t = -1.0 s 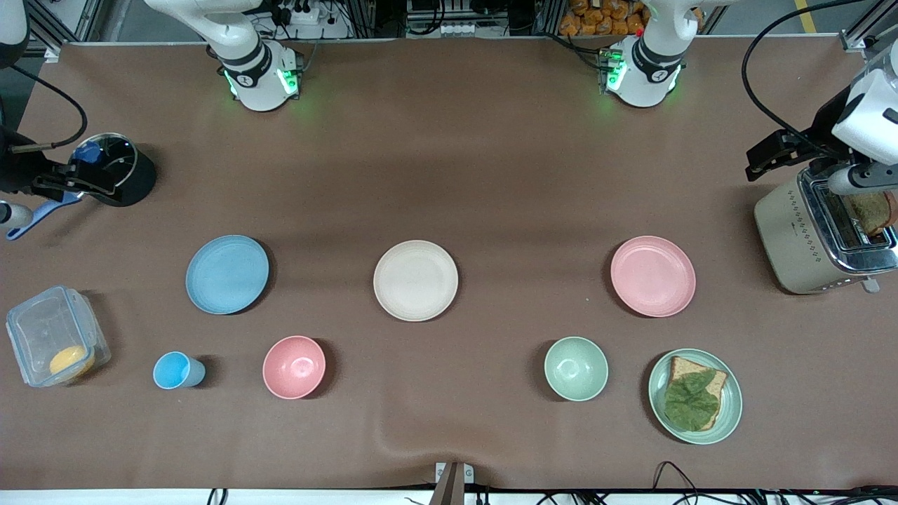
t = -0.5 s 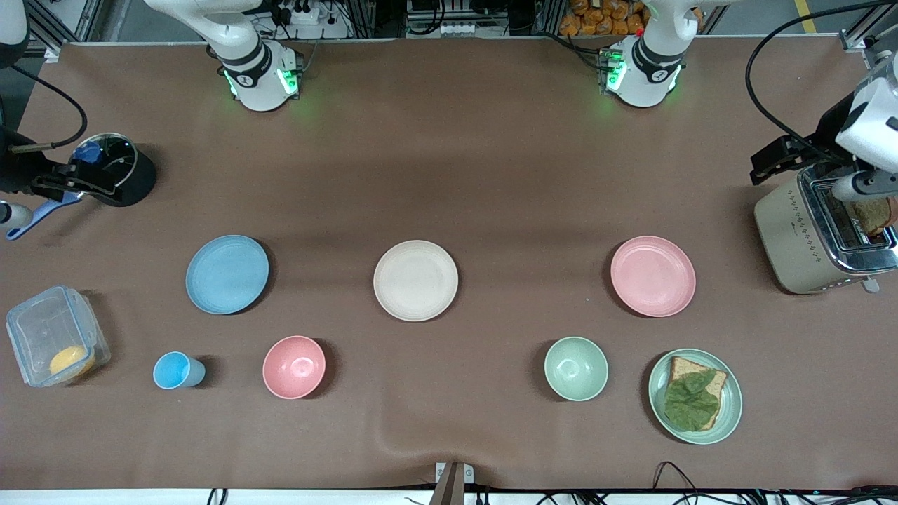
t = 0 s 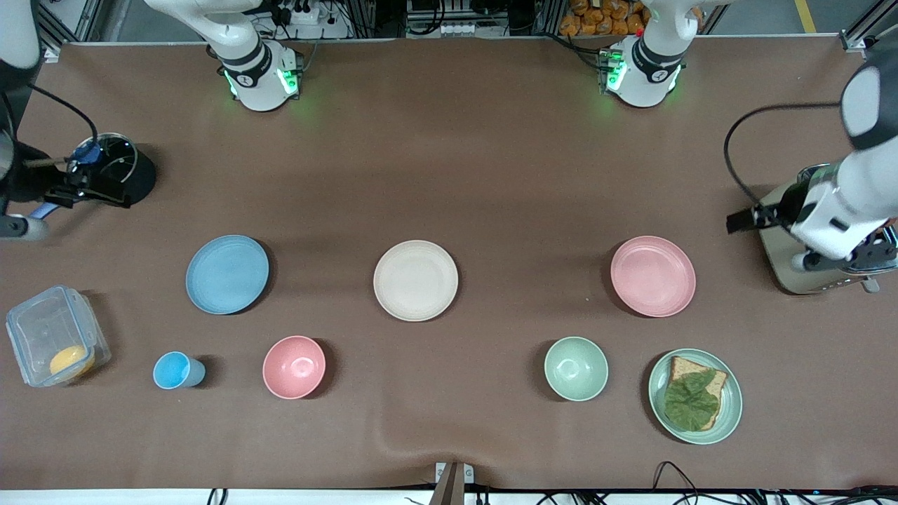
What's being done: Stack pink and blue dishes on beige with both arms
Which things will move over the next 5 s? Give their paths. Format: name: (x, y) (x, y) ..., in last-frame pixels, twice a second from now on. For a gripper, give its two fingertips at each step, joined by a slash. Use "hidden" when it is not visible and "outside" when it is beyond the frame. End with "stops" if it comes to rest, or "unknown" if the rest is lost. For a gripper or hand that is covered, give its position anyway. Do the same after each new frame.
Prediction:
pink plate: (652, 276) (652, 276) (652, 276) (652, 276) (650, 283) (613, 280) (540, 264) (463, 261) (435, 270) (425, 276) (418, 279)
blue plate: (227, 274) (227, 274) (227, 274) (227, 274) (227, 274) (227, 274) (229, 274) (226, 270) (233, 261) (254, 262) (279, 268)
robot's left gripper: (731, 229)/(780, 221) (699, 266)/(738, 257) (679, 278)/(713, 270) (676, 278)/(694, 273) (682, 278)/(688, 277) (658, 273)/(660, 272) (580, 256)/(582, 256) (497, 252)/(499, 252) (467, 260)/(469, 260) (461, 267)/(463, 266) (454, 268)/(455, 268)
robot's right gripper: (76, 204)/(128, 203) (125, 252)/(171, 252) (142, 281)/(181, 283) (166, 275)/(202, 276) (173, 268)/(207, 269) (188, 269)/(209, 269) (196, 270)/(199, 270) (187, 266)/(189, 266) (189, 255)/(191, 255) (227, 255)/(228, 255) (239, 259)/(241, 259)

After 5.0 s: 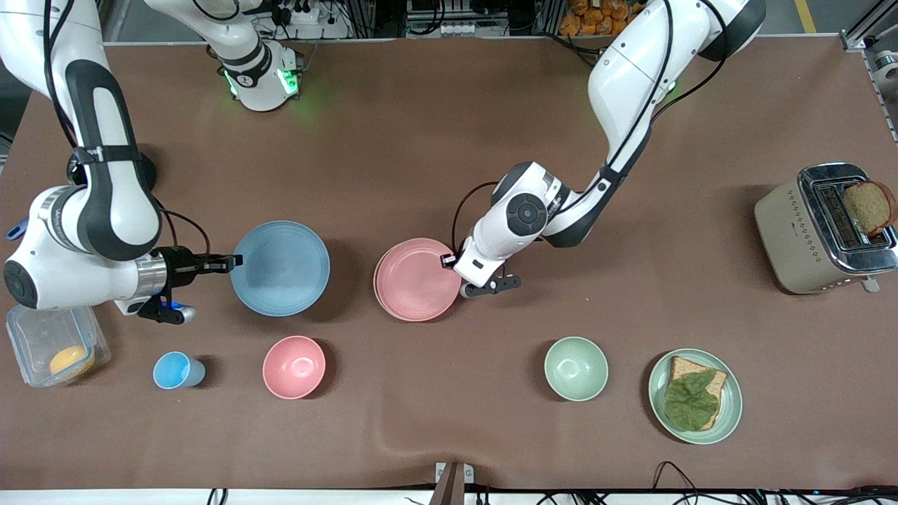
blue plate: (279, 268) (283, 268) (325, 271) (384, 273) (400, 271) (409, 274) stops
robot's left gripper: (454, 268)/(456, 268) (444, 268)/(455, 265) (457, 295)/(492, 284) (567, 288)/(611, 278) (675, 265)/(726, 261) (709, 216)/(765, 210) (745, 197)/(804, 192) (748, 192)/(807, 187) (746, 188)/(805, 183) (745, 183)/(804, 177) (749, 166)/(808, 161)
robot's right gripper: (239, 259)/(241, 259) (241, 259)/(243, 259) (283, 262)/(284, 262) (348, 259)/(350, 260) (361, 256)/(363, 257) (373, 258)/(375, 258) (375, 258)/(378, 259) (336, 261)/(362, 269) (210, 271)/(249, 269) (101, 235)/(153, 225) (81, 197)/(135, 191)

